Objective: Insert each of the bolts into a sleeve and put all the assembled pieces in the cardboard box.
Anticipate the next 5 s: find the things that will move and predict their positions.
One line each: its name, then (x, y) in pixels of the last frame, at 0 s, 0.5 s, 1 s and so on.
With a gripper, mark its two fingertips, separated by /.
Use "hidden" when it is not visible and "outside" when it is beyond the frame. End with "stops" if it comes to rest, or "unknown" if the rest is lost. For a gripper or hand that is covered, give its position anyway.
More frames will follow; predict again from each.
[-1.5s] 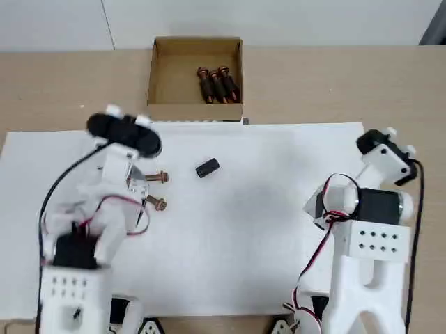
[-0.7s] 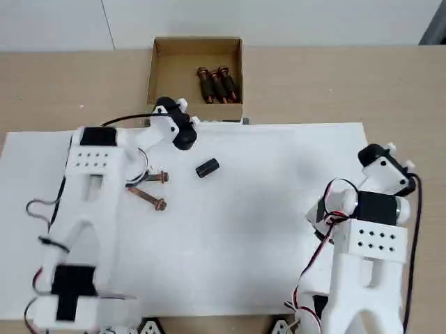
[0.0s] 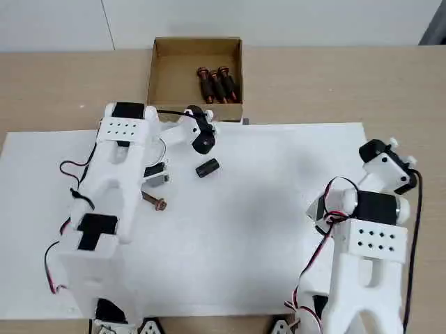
copper bolt: (145, 179) (144, 181) (144, 183) (144, 184) hidden hidden (189, 140) (182, 153) (179, 171) (177, 181) (180, 181)
black sleeve: hidden hidden hidden hidden hidden (329, 184) (333, 205) hidden hidden (233, 197) (225, 201)
left gripper: (147, 169)/(151, 186) (148, 172)/(151, 186) (148, 175)/(152, 186) (149, 177)/(152, 186) (156, 150)/(161, 157) (167, 127)/(174, 134) (184, 131)/(196, 135) (173, 144)/(189, 145) (165, 161)/(180, 158) (159, 169)/(174, 164) (162, 170)/(178, 164)
right gripper: (327, 208)/(339, 217) (327, 208)/(339, 217) (327, 207)/(339, 216) (327, 207)/(339, 216) (320, 190)/(338, 198) (315, 180)/(337, 187) (315, 194)/(337, 195) (294, 195)/(314, 191) (256, 197)/(274, 187) (225, 203)/(241, 190) (217, 206)/(233, 191)

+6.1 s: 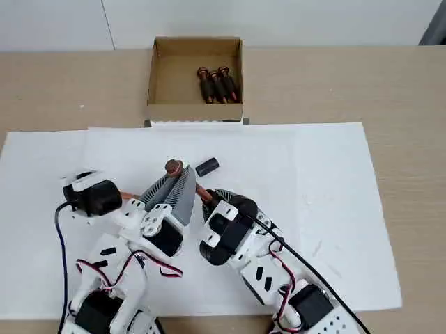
copper bolt: (192, 183) (194, 184) (206, 197) (215, 206) (217, 206) (229, 203) (244, 199) (263, 196) (266, 184) (241, 120) (222, 77)
black sleeve: (219, 205) (218, 204) (218, 206) (218, 207) (219, 207) (230, 203) (245, 199) (263, 197) (266, 185) (241, 120) (222, 78)
left gripper: (174, 171)/(190, 166) (176, 171)/(192, 165) (189, 182)/(205, 180) (196, 190)/(216, 194) (196, 190)/(221, 202) (177, 185)/(196, 194) (152, 179)/(164, 183) (140, 181)/(147, 182) (145, 184)/(152, 186) stops
right gripper: (207, 206)/(223, 190) (206, 205)/(223, 189) (207, 206)/(223, 190) (207, 207)/(223, 191) (207, 207)/(223, 191) (218, 203)/(234, 188) (231, 198)/(248, 185) (245, 191)/(264, 181) (247, 180)/(268, 172) (229, 120)/(246, 114) (214, 80)/(229, 75)

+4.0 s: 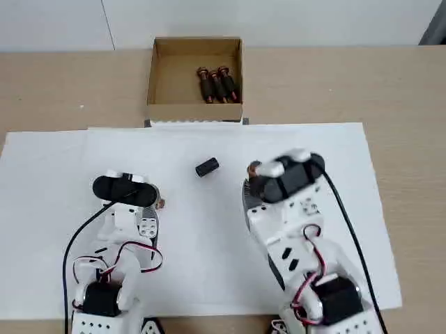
copper bolt: (266, 184) (241, 120) (222, 77) (212, 77) (199, 84) (179, 85) (163, 86) stops
black sleeve: (266, 185) (241, 120) (222, 78) (212, 78) (199, 87) (179, 88) (162, 88) stops
left gripper: (145, 184)/(152, 186) (145, 184)/(152, 186) (145, 184)/(152, 186) (145, 184)/(152, 186) (145, 184)/(152, 186) (145, 184)/(152, 186) (145, 184)/(152, 186) (145, 184)/(152, 186) (145, 184)/(152, 186) (145, 184)/(152, 186) (122, 190)/(129, 191)
right gripper: (247, 180)/(268, 172) (229, 120)/(246, 114) (214, 80)/(229, 75) (205, 79)/(221, 74) (203, 84)/(222, 78) (207, 84)/(229, 76) (208, 92)/(226, 82) (206, 121)/(215, 107) (203, 156)/(201, 136) (208, 172)/(202, 150) (208, 177)/(202, 154)

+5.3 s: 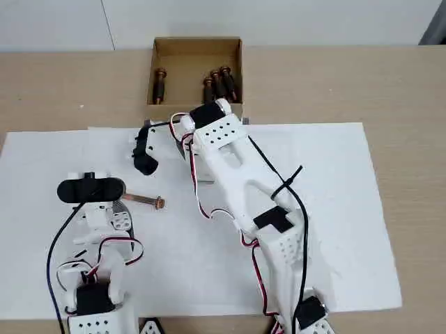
black sleeve: hidden hidden hidden hidden hidden hidden (311, 203) (312, 208) (312, 211) stops
left gripper: (108, 193)/(115, 194) (108, 193)/(115, 194) (108, 193)/(115, 194) (108, 193)/(115, 194) (108, 193)/(115, 194) (106, 192)/(113, 194) (97, 191)/(105, 192) (103, 164)/(112, 167) (113, 152)/(121, 160) (125, 172)/(128, 190) (137, 191)/(135, 219)
right gripper: (207, 180)/(202, 156) (208, 175)/(203, 161) (210, 172)/(205, 158) (234, 147)/(238, 134) (268, 136)/(279, 125) (306, 155)/(323, 146) (304, 199)/(322, 191) (303, 211)/(322, 203) (303, 213)/(322, 206) stops

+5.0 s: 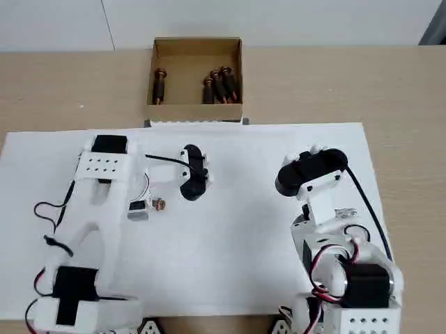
copper bolt: (141, 201) (141, 201) (142, 199) (144, 191) hidden hidden (143, 171) (129, 200) (128, 202) (142, 196) (164, 192)
black sleeve: (311, 213) (311, 213) (311, 213) (312, 213) (314, 212) (320, 210) (325, 209) (326, 212) hidden (246, 212) (217, 227)
left gripper: (137, 191)/(135, 219) (144, 190)/(142, 208) (148, 196)/(146, 206) (154, 186)/(153, 196) (167, 178)/(172, 187) (153, 168)/(164, 175) (139, 158)/(155, 162) (122, 186)/(137, 188) (116, 189)/(131, 187) (126, 185)/(140, 180) (147, 181)/(161, 175)
right gripper: (302, 216)/(321, 208) (302, 216)/(321, 208) (302, 216)/(321, 208) (302, 215)/(321, 208) (304, 213)/(323, 206) (309, 207)/(329, 202) (314, 201)/(334, 198) (310, 200)/(330, 197) (282, 201)/(302, 196) (235, 213)/(253, 203) (208, 231)/(224, 218)

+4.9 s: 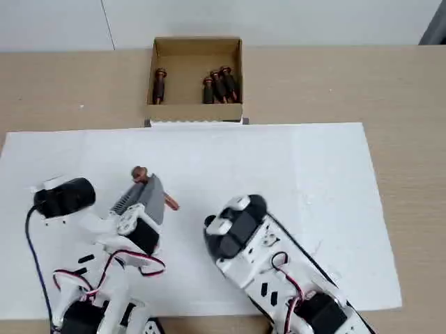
copper bolt: (157, 190) (190, 198) (193, 200) (196, 203) (209, 218) (217, 229) (220, 232) (236, 220) (275, 207) (296, 185) (282, 127)
black sleeve: (217, 227) (216, 228) (215, 225) (214, 225) hidden (215, 227) (215, 227) (233, 216) (273, 205) (294, 185) (281, 128)
left gripper: (141, 180)/(154, 174) (174, 186)/(189, 181) (177, 188)/(193, 182) (180, 189)/(196, 185) (191, 203)/(208, 203) (190, 206)/(212, 217) (174, 194)/(189, 202) (148, 187)/(156, 188) (128, 194)/(135, 195) (121, 198)/(128, 200) (121, 198)/(128, 200)
right gripper: (208, 231)/(224, 218) (207, 231)/(223, 218) (203, 225)/(219, 213) (203, 226)/(219, 212) (202, 227)/(218, 213) (203, 227)/(219, 214) (203, 227)/(220, 214) (220, 217)/(237, 204) (255, 201)/(274, 192) (274, 174)/(295, 170) (262, 118)/(284, 116)

